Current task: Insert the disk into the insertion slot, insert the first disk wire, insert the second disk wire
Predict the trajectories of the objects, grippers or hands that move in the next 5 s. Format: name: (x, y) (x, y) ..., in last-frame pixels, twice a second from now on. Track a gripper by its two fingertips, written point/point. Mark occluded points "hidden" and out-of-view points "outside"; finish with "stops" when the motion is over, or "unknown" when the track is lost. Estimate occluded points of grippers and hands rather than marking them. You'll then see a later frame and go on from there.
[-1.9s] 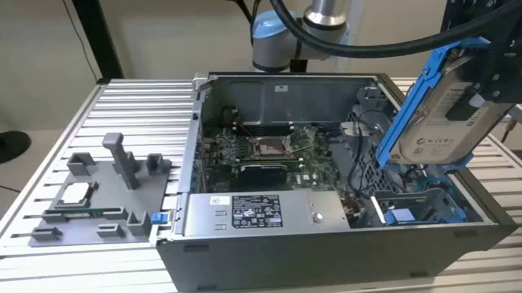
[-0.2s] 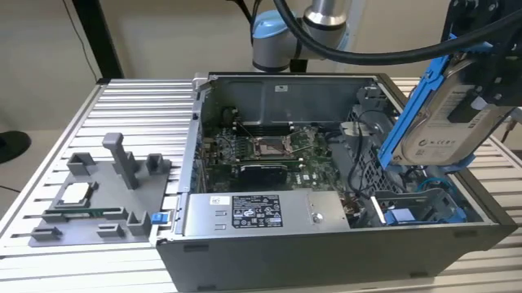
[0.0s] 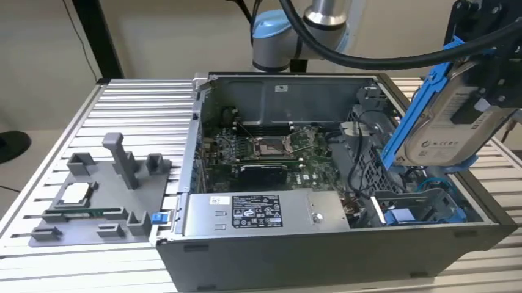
hard disk in blue caddy: (456, 112) (462, 117) (466, 123) (466, 130) (463, 135) (461, 138) (461, 138) (457, 143) (452, 150) (446, 156) (442, 161)
gripper: (451, 116)/(451, 116) (459, 120)/(459, 120) (463, 127)/(463, 127) (463, 134)/(463, 134) (459, 140)/(459, 140) (457, 141)/(457, 141) (457, 142)/(457, 142) (455, 145)/(455, 145) (451, 150)/(451, 150) (447, 155)/(447, 155) (443, 160)/(443, 160)

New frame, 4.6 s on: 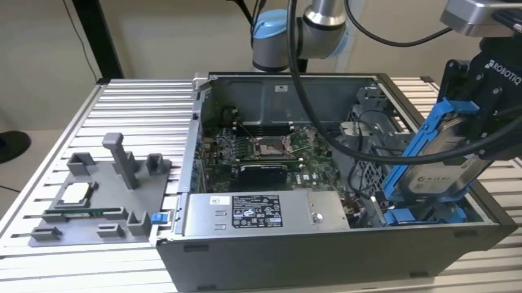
hard disk in blue caddy: (445, 157) (441, 162) (437, 167) (433, 173) (428, 180) (421, 190) (414, 200) (407, 210) (404, 214) stops
gripper: (446, 156)/(446, 156) (442, 161)/(442, 161) (439, 165)/(439, 165) (436, 169)/(436, 169) (431, 173)/(431, 173) (425, 176)/(425, 176) (422, 177)/(422, 177) (421, 177)/(421, 177) (414, 145)/(446, 195) (415, 136)/(449, 185) (408, 128)/(439, 175)

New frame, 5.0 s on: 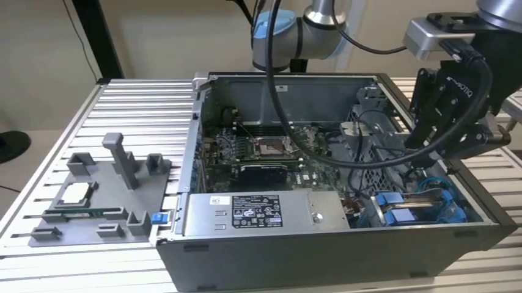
gripper: (408, 128)/(439, 175) (414, 158)/(414, 158) (412, 160)/(412, 160) (411, 158)/(411, 158) (399, 132)/(432, 178) (397, 131)/(429, 177) (404, 151)/(404, 151) (406, 151)/(406, 151) (411, 158)/(411, 158) (420, 164)/(420, 164) (429, 170)/(429, 170)

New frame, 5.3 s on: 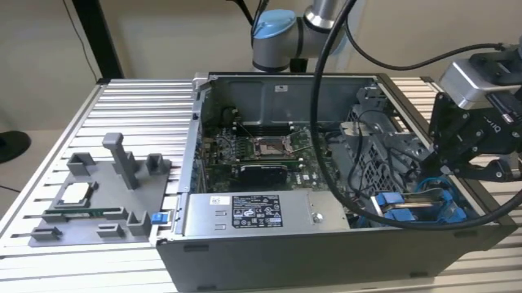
gripper: (430, 170)/(430, 170) (430, 170)/(430, 170) (430, 170)/(430, 170) (435, 171)/(435, 171) (439, 175)/(439, 175) (436, 179)/(436, 179) (436, 180)/(436, 180) (434, 184)/(434, 184) (434, 185)/(434, 185) stops

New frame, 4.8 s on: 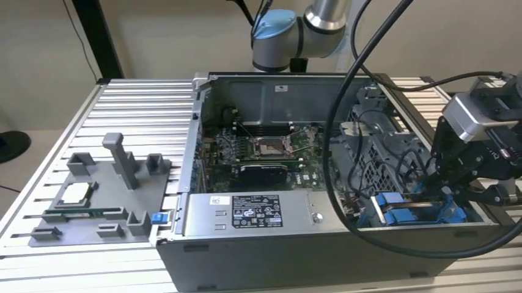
gripper: (432, 188)/(432, 188) (432, 189)/(432, 189) (431, 190)/(431, 190) (430, 191)/(430, 191) (428, 194)/(428, 194) (422, 163)/(451, 215) (428, 154)/(460, 207) (433, 145)/(467, 199) (436, 141)/(471, 196) stops

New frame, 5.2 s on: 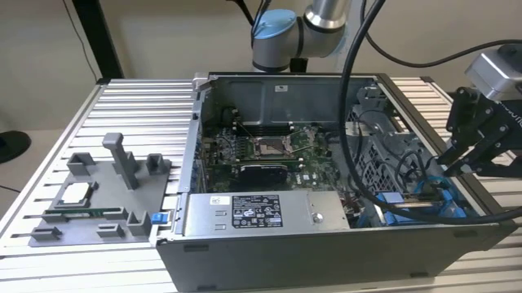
gripper: (438, 138)/(472, 191) (444, 137)/(480, 189) (448, 137)/(484, 189) (453, 140)/(489, 191) (455, 141)/(491, 192) (452, 142)/(488, 193) (450, 141)/(484, 192) (448, 140)/(480, 191) (447, 139)/(479, 191) (446, 137)/(476, 188) (455, 163)/(455, 163)

